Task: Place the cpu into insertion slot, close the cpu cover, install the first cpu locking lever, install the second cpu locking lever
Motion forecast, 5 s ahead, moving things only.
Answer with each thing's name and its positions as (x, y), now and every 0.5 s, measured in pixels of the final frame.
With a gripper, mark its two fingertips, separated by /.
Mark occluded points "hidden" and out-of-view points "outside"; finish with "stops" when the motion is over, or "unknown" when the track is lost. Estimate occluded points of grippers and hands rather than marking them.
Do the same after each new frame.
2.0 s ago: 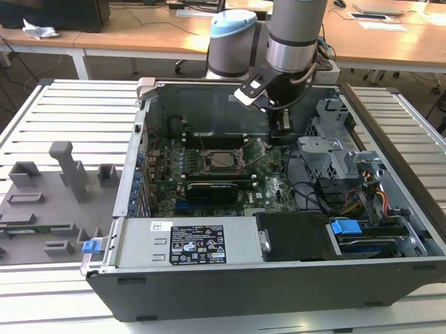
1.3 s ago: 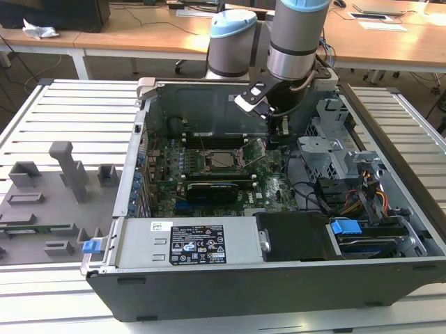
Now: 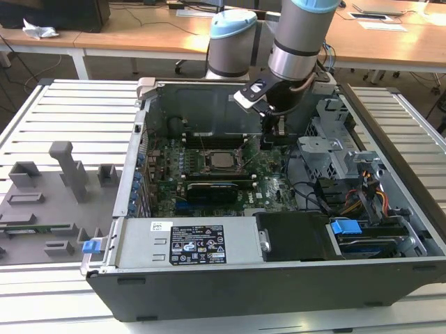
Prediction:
metal CPU socket cover: (242, 148) (239, 150) (234, 152) (230, 155) (226, 158) (223, 160) stops
metal CPU locking lever: (251, 159) (245, 158) (240, 157) (239, 157) (237, 157) stops
gripper: (265, 149)/(265, 149) (256, 149)/(256, 149) (246, 149)/(246, 149) (245, 149)/(245, 149) (245, 150)/(245, 150) (238, 153)/(238, 152) (225, 154)/(225, 154) stops

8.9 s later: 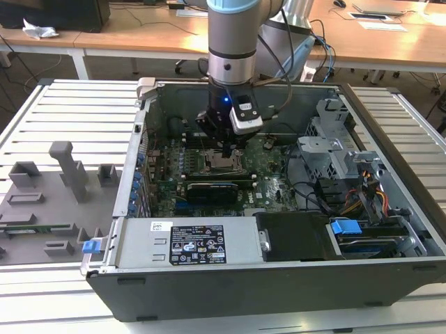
gripper: (228, 157)/(228, 157) (228, 157)/(228, 157) (228, 157)/(228, 157) (228, 157)/(228, 157) (227, 158)/(227, 158) (227, 158)/(227, 158) (225, 159)/(225, 159) (221, 159)/(221, 159) (219, 158)/(218, 158) (217, 159)/(216, 159) (215, 160)/(214, 160)

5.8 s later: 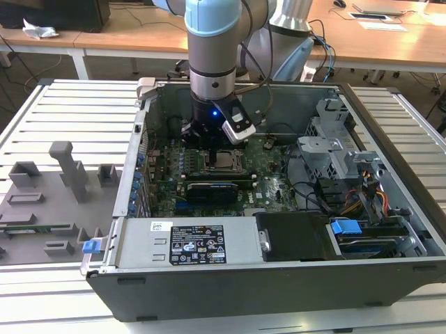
metal CPU locking lever: (231, 160) (229, 162) (227, 164) (225, 166) stops

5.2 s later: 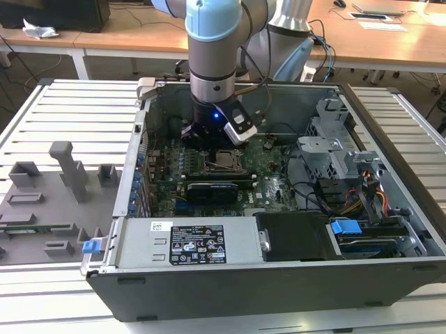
gripper: (213, 161)/(213, 161) (213, 160)/(213, 160) (213, 157)/(213, 157) (213, 155)/(213, 155) (215, 158)/(215, 158) (222, 159)/(222, 159) (225, 158)/(225, 158) (226, 155)/(226, 155) stops

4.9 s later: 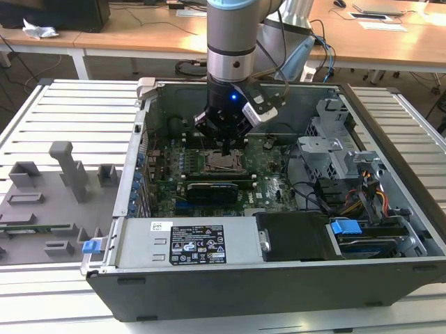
gripper: (226, 154)/(226, 154) (225, 154)/(225, 154) (222, 154)/(222, 154) (217, 154)/(216, 154) (212, 154)/(212, 154) (210, 154)/(210, 154) (207, 152)/(206, 152) (202, 149)/(202, 149) (198, 148)/(198, 148) (195, 143)/(195, 143) (194, 137)/(194, 137)

